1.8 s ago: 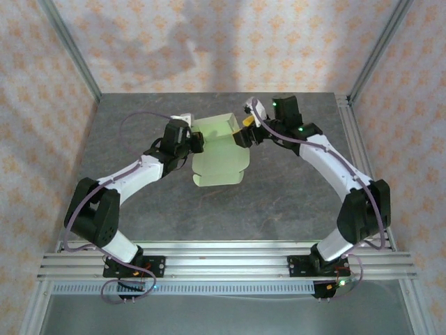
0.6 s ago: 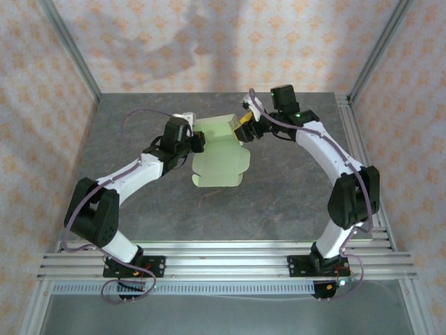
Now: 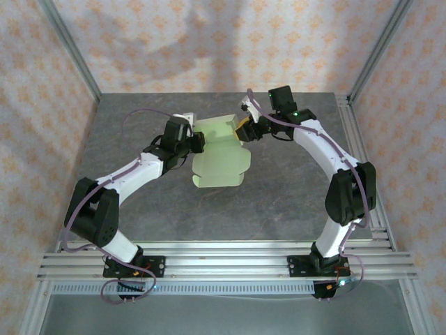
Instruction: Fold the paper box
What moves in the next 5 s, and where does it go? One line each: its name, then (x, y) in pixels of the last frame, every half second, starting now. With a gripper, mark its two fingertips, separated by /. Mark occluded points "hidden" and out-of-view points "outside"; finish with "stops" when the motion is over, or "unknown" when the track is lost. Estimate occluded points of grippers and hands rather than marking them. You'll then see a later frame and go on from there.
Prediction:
light green paper box: (220, 152) (219, 153) (210, 166) (209, 170) (207, 175) (206, 176) (206, 175) (208, 173) (220, 162) (231, 155) (224, 153)
robot's left gripper: (202, 137)/(203, 137) (203, 137)/(203, 137) (195, 150)/(195, 150) (193, 171)/(194, 171) (188, 171)/(195, 174) (190, 154)/(204, 159) (152, 142)/(176, 141) (129, 183)/(155, 174) (138, 183)/(163, 175) (147, 175)/(171, 168) (149, 174)/(173, 167)
robot's right gripper: (234, 133)/(238, 128) (234, 141)/(246, 128) (246, 139)/(263, 129) (244, 149)/(261, 140) (245, 150)/(261, 141) (243, 153)/(259, 144) (218, 166)/(233, 157) (211, 162)/(227, 153) (235, 154)/(254, 148) (262, 150)/(279, 149) (251, 167)/(259, 167)

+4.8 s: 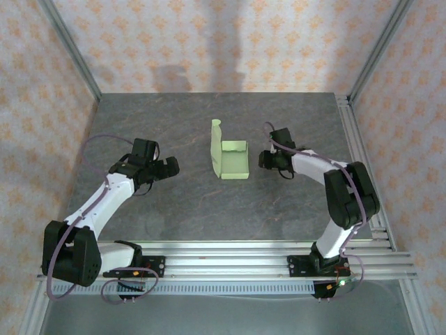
light green paper box: (229, 155) (217, 150) (207, 147) (205, 147) (204, 148) (203, 149) (203, 149) (203, 149) (209, 137) (215, 125) (211, 128)
robot's left gripper: (150, 173)/(173, 167) (148, 172)/(172, 166) (147, 171)/(170, 163) (147, 173)/(170, 165) (147, 174)/(170, 166) (147, 174)/(170, 166) (147, 174)/(170, 166) (147, 174)/(170, 166) (140, 184)/(160, 171) (161, 171)/(175, 157) (196, 146)/(208, 139)
robot's right gripper: (263, 161)/(272, 162) (229, 172)/(238, 172) (231, 155)/(243, 153) (229, 146)/(235, 145) (227, 148)/(235, 147) (221, 148)/(229, 145) (222, 151)/(226, 150) (223, 154)/(225, 153) (226, 153)/(227, 152) (226, 130)/(227, 130) (215, 137)/(216, 137)

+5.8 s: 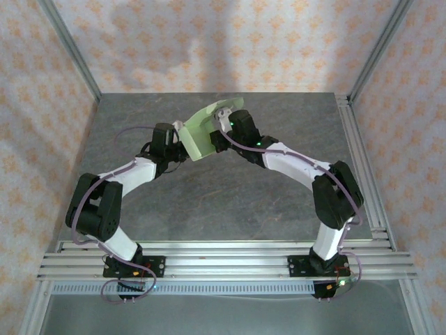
light green paper box: (209, 129) (210, 131) (214, 137) (223, 144) (226, 154) (227, 151) stops
robot's left gripper: (195, 148)/(207, 139) (193, 150)/(206, 142) (190, 154)/(205, 145) (164, 156)/(179, 145) (159, 158)/(177, 147) (158, 159)/(176, 149) (158, 160)/(176, 150) (169, 151)/(188, 146) (191, 130)/(203, 138) (198, 130)/(203, 137) (200, 135)/(201, 137)
robot's right gripper: (211, 136)/(212, 135) (212, 136)/(213, 136) (223, 137)/(224, 137) (237, 146)/(238, 146) (245, 159)/(246, 159) (246, 160)/(249, 159) (243, 157)/(252, 154) (238, 153)/(257, 148) (249, 147)/(267, 143) (249, 151)/(267, 146) (249, 151)/(267, 147)

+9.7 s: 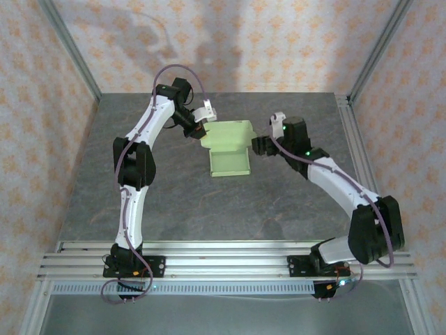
light green paper box: (229, 147) (229, 148) (229, 148) (229, 148) (229, 148) (232, 143) (232, 140) (236, 137) (240, 139) (241, 145) (241, 151)
robot's left gripper: (205, 136)/(205, 137) (205, 137)/(205, 137) (205, 137)/(205, 137) (205, 137)/(205, 137) (205, 137)/(205, 137) (208, 134)/(208, 134) (213, 127)/(213, 127) (219, 125)/(219, 126) (222, 128)/(223, 128) (223, 133)/(224, 133) (224, 138)/(224, 138)
robot's right gripper: (255, 141)/(273, 136) (250, 135)/(261, 125) (251, 132)/(254, 129) (250, 135)/(252, 131) (252, 136)/(252, 136) (254, 134)/(254, 134) (256, 133)/(256, 133) (259, 131)/(259, 131) (259, 133)/(259, 133) (260, 140)/(260, 140) (260, 145)/(260, 145)

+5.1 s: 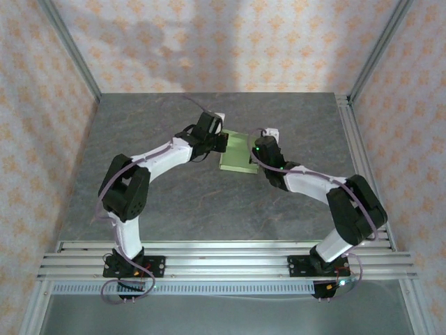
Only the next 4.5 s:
robot's left gripper: (223, 140)/(223, 140) (222, 145)/(222, 145) (223, 149)/(223, 149) (224, 143)/(224, 143) (223, 145)/(223, 145) (222, 149)/(223, 149) (223, 156)/(223, 156) (219, 158)/(225, 159) (205, 161)/(224, 163) (204, 137)/(224, 134)
robot's right gripper: (260, 147)/(260, 147) (259, 151)/(259, 151) (259, 154)/(259, 154) (258, 153)/(259, 153) (258, 152)/(258, 152) (257, 154)/(258, 154) (244, 155)/(263, 154) (256, 137)/(276, 140) (253, 143)/(271, 150) (251, 149)/(268, 154)

